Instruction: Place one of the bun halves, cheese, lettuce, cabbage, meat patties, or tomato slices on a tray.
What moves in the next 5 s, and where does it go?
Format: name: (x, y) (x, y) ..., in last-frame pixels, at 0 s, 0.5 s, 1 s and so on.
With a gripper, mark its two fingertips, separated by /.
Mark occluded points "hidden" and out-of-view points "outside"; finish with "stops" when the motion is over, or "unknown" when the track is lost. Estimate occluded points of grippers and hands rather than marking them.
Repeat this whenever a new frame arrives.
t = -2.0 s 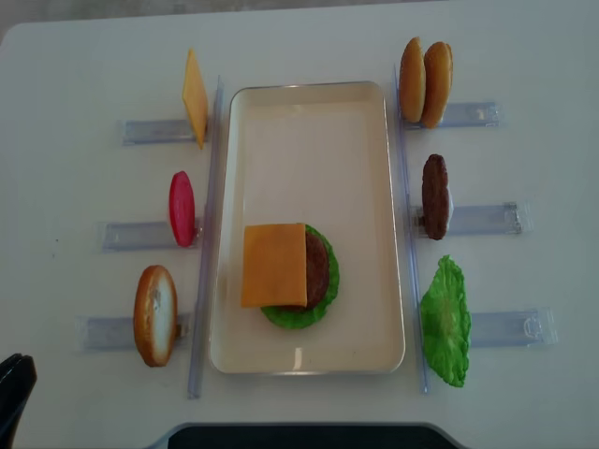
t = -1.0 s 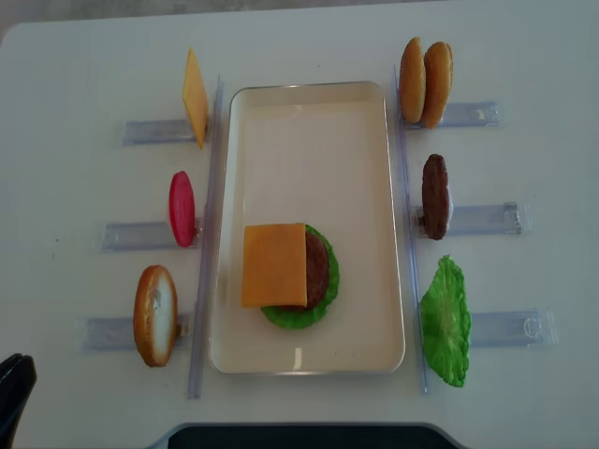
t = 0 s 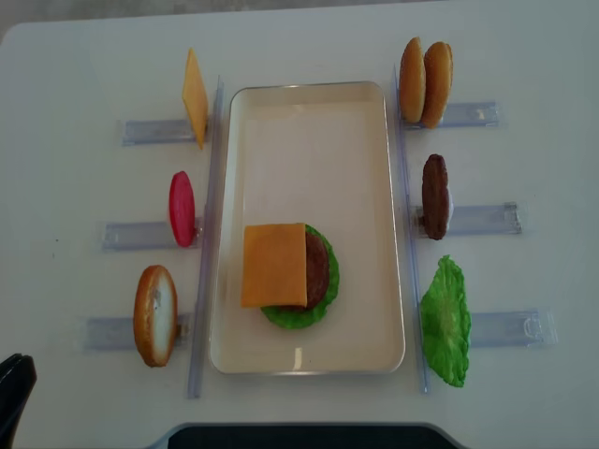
right gripper: outside outside outside outside (564, 60)/(597, 56) (555, 58)/(597, 53) (465, 56)/(524, 51) (388, 59)/(446, 55) (376, 74)/(431, 71) (386, 74)/(440, 67) (387, 74)/(438, 68)

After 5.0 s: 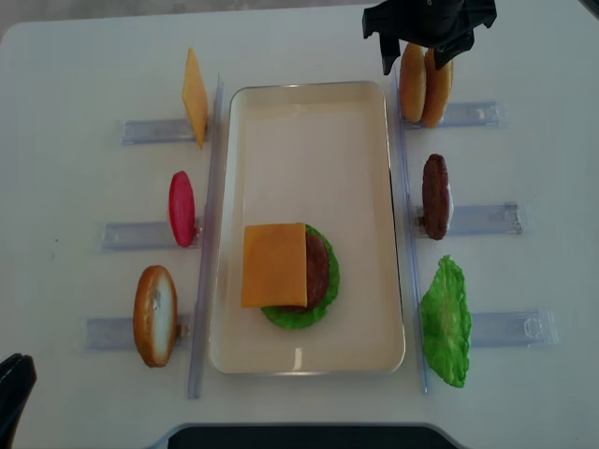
sesame bun top: (413, 80) (413, 80) (413, 80) (413, 80) (408, 72) (401, 64) (411, 26) (431, 48) (452, 136) (458, 204) (458, 239)
right gripper: (387, 74)/(438, 68) (386, 72)/(437, 66) (381, 81)/(431, 76) (389, 83)/(427, 78) (390, 73)/(422, 67) (390, 60)/(415, 54) outside outside (447, 152)/(473, 146) (449, 201)/(475, 195) (449, 239)/(475, 233)

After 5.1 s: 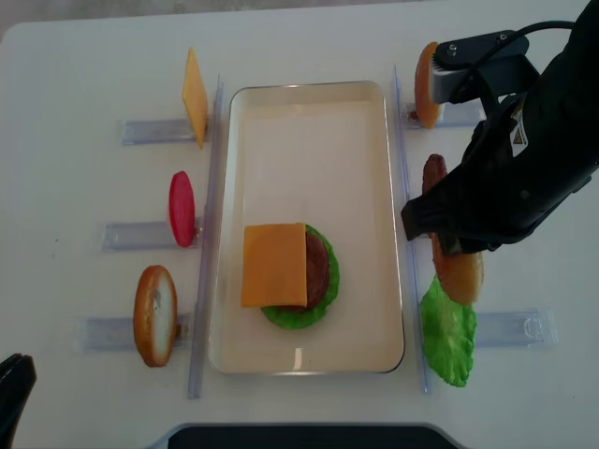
sesame bun top: (458, 248) (368, 234) (295, 234) (245, 255) (255, 255) (265, 255) (272, 254) (275, 254) (278, 259) (281, 261) (285, 262)
right gripper: (449, 248)/(475, 242) (363, 227)/(388, 229) (293, 224)/(316, 230) (245, 246)/(269, 251) (254, 246)/(277, 251) (263, 246)/(285, 251) (271, 247)/(292, 251) (273, 248)/(294, 253) (275, 253)/(296, 257) (274, 258)/(299, 262) (270, 261)/(303, 266)

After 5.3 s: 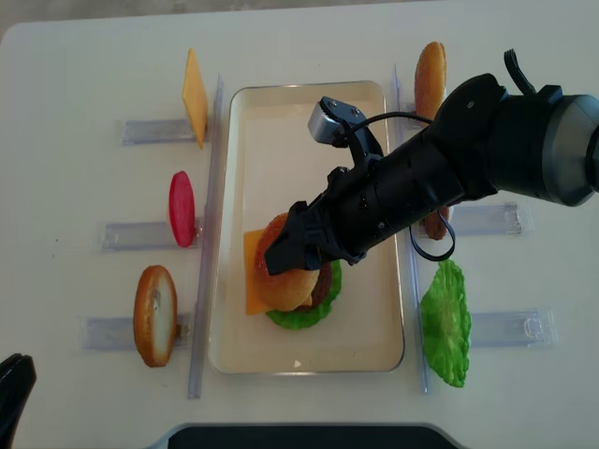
right gripper: (268, 263)/(305, 268) (276, 265)/(312, 268) (298, 252)/(331, 253) (348, 165)/(375, 177) (386, 65)/(418, 78) (535, 19)/(569, 22) outside outside outside outside outside

